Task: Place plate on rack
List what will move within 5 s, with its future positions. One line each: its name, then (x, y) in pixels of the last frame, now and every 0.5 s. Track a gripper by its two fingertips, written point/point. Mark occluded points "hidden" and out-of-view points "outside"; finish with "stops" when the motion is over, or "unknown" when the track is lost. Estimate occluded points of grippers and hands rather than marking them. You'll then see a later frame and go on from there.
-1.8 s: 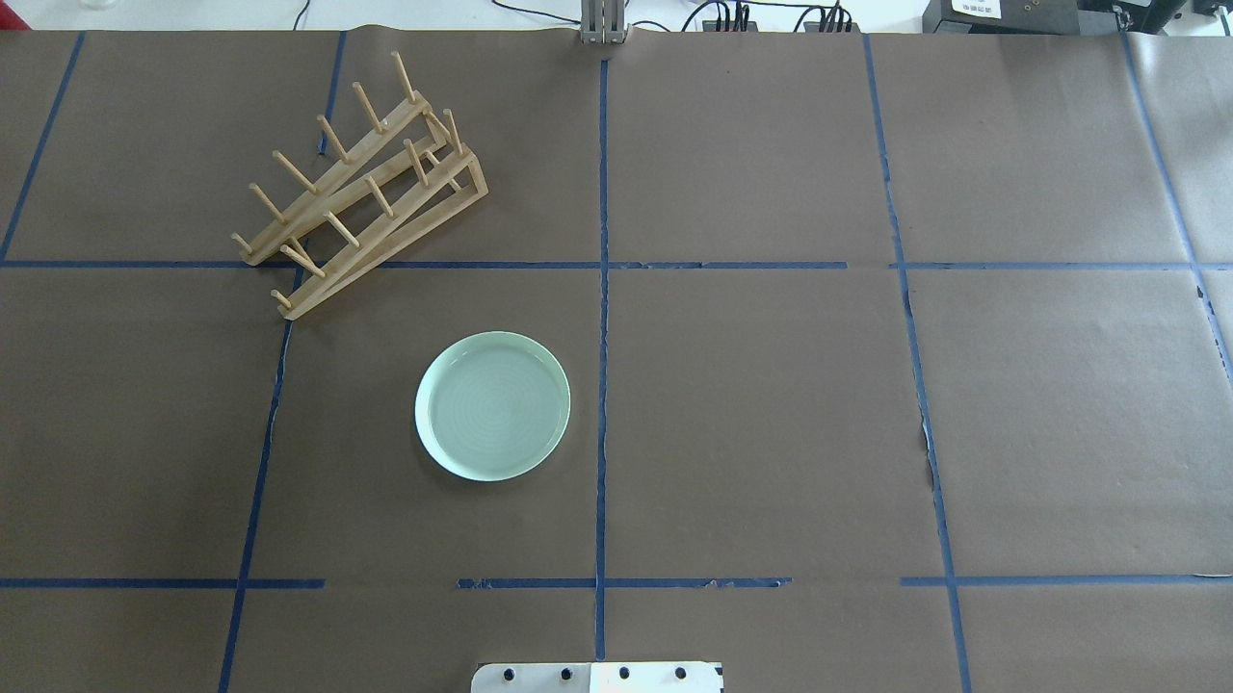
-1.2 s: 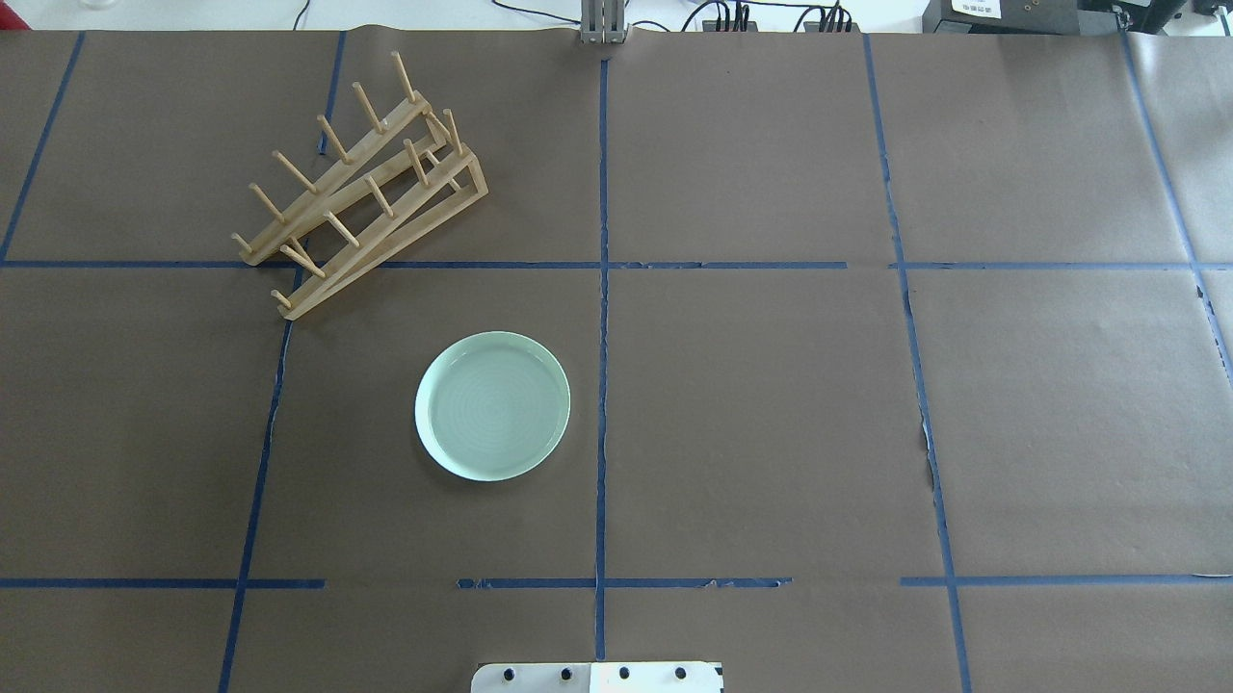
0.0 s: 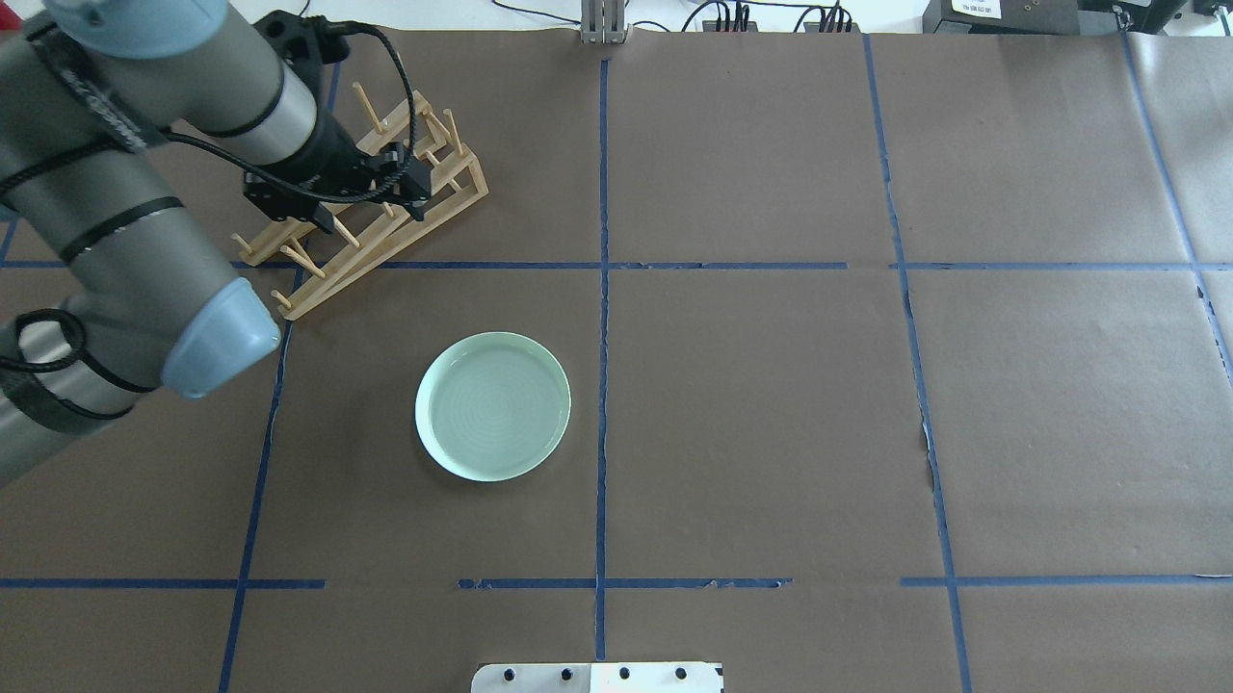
pale green plate: (493, 406) (493, 406) (493, 406) (489, 404) (489, 402) (527, 386) (557, 296) (527, 145) (458, 58) (404, 8) (390, 18)
robot's left gripper: (335, 225)/(417, 214) (479, 301)/(555, 286) (518, 361)/(581, 352) (538, 378)/(572, 373) (557, 383)/(559, 383) (599, 377)/(601, 377) (631, 242)/(634, 242) (549, 52)/(551, 50) outside outside outside

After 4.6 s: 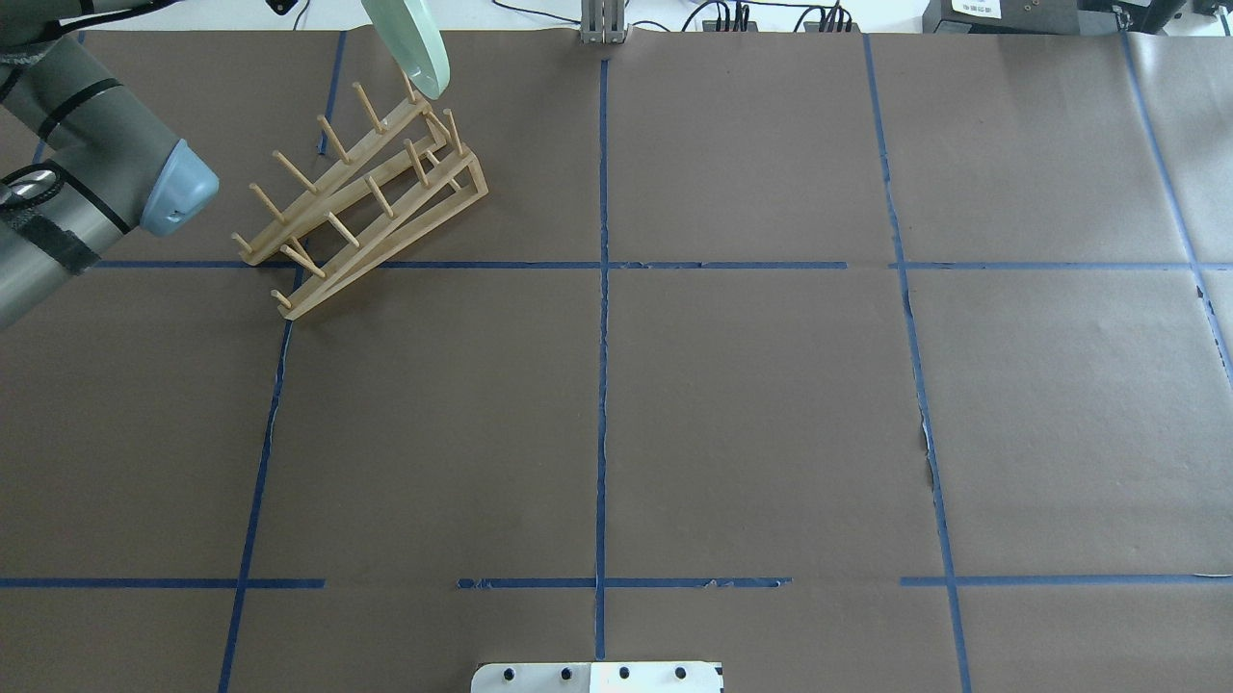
pale green plate: (399, 10) (389, 20) (388, 42) (393, 77) (399, 98) stops
robot's left gripper: outside outside outside (361, 7)/(361, 4) (376, 55)/(375, 30) (355, 78)/(353, 2) (285, 152)/(318, 102) (125, 152)/(189, 135) outside outside outside

